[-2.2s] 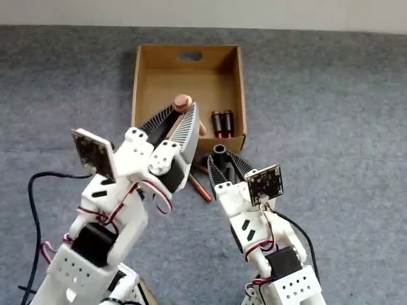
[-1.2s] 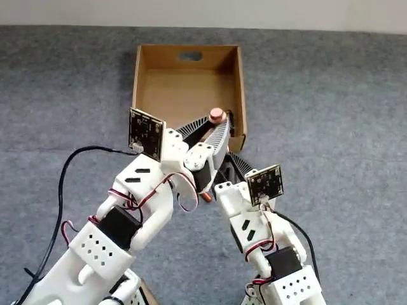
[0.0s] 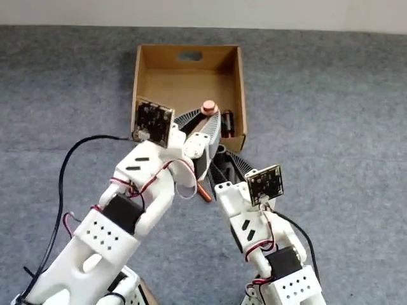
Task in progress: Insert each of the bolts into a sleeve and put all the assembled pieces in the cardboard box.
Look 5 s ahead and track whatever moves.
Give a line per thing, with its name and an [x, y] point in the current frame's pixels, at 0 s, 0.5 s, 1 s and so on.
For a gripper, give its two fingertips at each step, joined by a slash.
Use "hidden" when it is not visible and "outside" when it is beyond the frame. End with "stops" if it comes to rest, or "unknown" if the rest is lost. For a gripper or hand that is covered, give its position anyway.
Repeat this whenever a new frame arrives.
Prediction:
copper bolt: [211, 124] [216, 127] [218, 138] [218, 150] [219, 155] [220, 160] [220, 161] [227, 153] [209, 118] [195, 104] [200, 122]
black sleeve: [220, 156] [220, 156] hidden hidden hidden [219, 158] [219, 159] [225, 151] [207, 114] [193, 88] hidden
left gripper: [203, 109]/[219, 111] [210, 112]/[226, 114] [212, 123]/[227, 126] [210, 135]/[225, 139] [186, 134]/[198, 135] [157, 129]/[165, 127] [109, 156]/[118, 155] [110, 175]/[119, 175] [119, 180]/[128, 181] [125, 182]/[134, 184] [125, 182]/[134, 184]
right gripper: [210, 156]/[227, 151] [210, 156]/[227, 152] [209, 157]/[226, 153] [209, 157]/[226, 153] [209, 157]/[226, 153] [209, 158]/[226, 153] [209, 158]/[226, 154] [214, 151]/[234, 147] [199, 116]/[216, 112] [188, 101]/[203, 98] [193, 120]/[207, 117]

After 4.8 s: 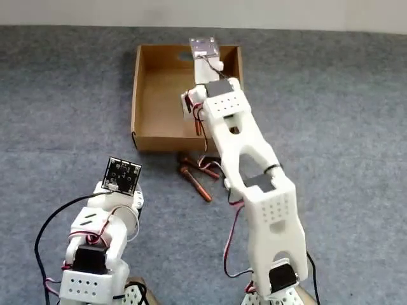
copper bolt: [196, 120] [205, 125] stops
right gripper: [190, 117]/[204, 114] [198, 124]/[212, 121] [199, 113]/[217, 110] [201, 103]/[221, 99] [211, 128]/[232, 124] [224, 163]/[245, 158] [222, 170]/[243, 165] [221, 177]/[241, 172] [221, 179]/[240, 174] [228, 187]/[244, 182] [231, 201]/[246, 195]

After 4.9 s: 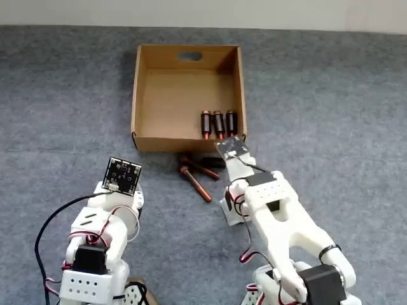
copper bolt: [196, 184] [196, 184] [196, 184] [196, 184] [196, 184] [196, 184] [198, 183] [182, 192] [153, 197] [150, 199] [149, 199]
black sleeve: hidden hidden hidden [244, 178] [263, 170] stops
left gripper: [125, 182]/[134, 184] [125, 182]/[134, 184] [109, 179]/[127, 182] [100, 171]/[129, 176] [138, 164]/[163, 166] [163, 173]/[185, 172] [177, 180]/[198, 176] [176, 181]/[188, 180] [154, 184]/[165, 188] [151, 185]/[162, 190] [151, 186]/[162, 190]
right gripper: [231, 201]/[245, 195] [232, 201]/[247, 195] [231, 191]/[246, 186] [236, 179]/[253, 176] [254, 168]/[272, 169] stops

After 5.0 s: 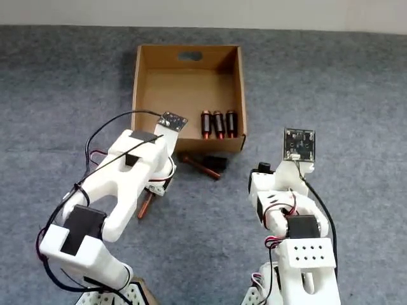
copper bolt: [149, 199] [149, 199] [150, 198] [146, 179] [148, 158] [157, 142] [169, 128] [197, 121] [214, 119] [215, 127] [215, 137]
black sleeve: [264, 172] [264, 172] [264, 172] [250, 174] [230, 163] [218, 154] [216, 152] [216, 152] [216, 152] hidden hidden
left gripper: [151, 186]/[162, 190] [148, 184]/[162, 189] [152, 183]/[163, 187] [146, 163]/[158, 167] [142, 144]/[156, 146] [145, 130]/[163, 130] [153, 120]/[174, 118] [180, 109]/[201, 107] [198, 106]/[219, 105] [203, 113]/[223, 114] [206, 123]/[224, 126]
right gripper: [254, 170]/[273, 171] [254, 170]/[273, 171] [254, 170]/[273, 171] [241, 173]/[259, 172] [220, 163]/[238, 161] [207, 154]/[226, 150] [204, 151]/[223, 146] stops

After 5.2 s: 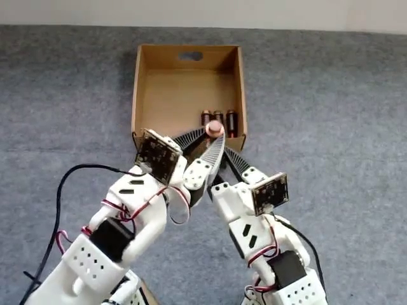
copper bolt: [215, 142] [215, 150] [215, 155] [215, 160] [222, 155] [219, 130] [206, 99] [198, 98] [194, 114] [192, 125] [193, 125]
black sleeve: hidden [215, 155] [215, 157] [214, 158] [222, 154] [218, 127] [205, 94] hidden hidden hidden [193, 123]
left gripper: [207, 128]/[224, 132] [207, 137]/[223, 142] [152, 142]/[164, 144] [98, 146]/[104, 145] [86, 165]/[94, 165] [92, 178]/[101, 179] [97, 180]/[106, 181] stops
right gripper: [205, 151]/[224, 147] [204, 152]/[223, 147] [204, 154]/[223, 149] [203, 156]/[223, 151] [210, 152]/[231, 147] [207, 127]/[229, 122] [195, 97]/[214, 93] [189, 97]/[205, 93] [186, 114]/[202, 110] [185, 123]/[201, 119] [184, 120]/[203, 116]

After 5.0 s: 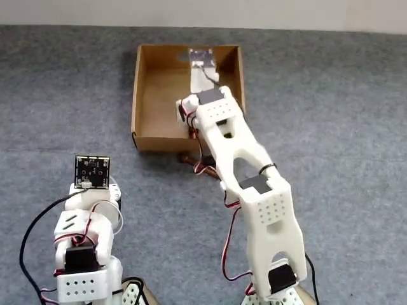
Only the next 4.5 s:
right gripper: [184, 120]/[203, 116] [195, 112]/[215, 108] [206, 103]/[227, 100] [205, 124]/[226, 120] [202, 152]/[222, 148] [201, 165]/[221, 161] [206, 167]/[224, 163] [211, 169]/[228, 166] [215, 170]/[232, 168] [216, 175]/[233, 173]

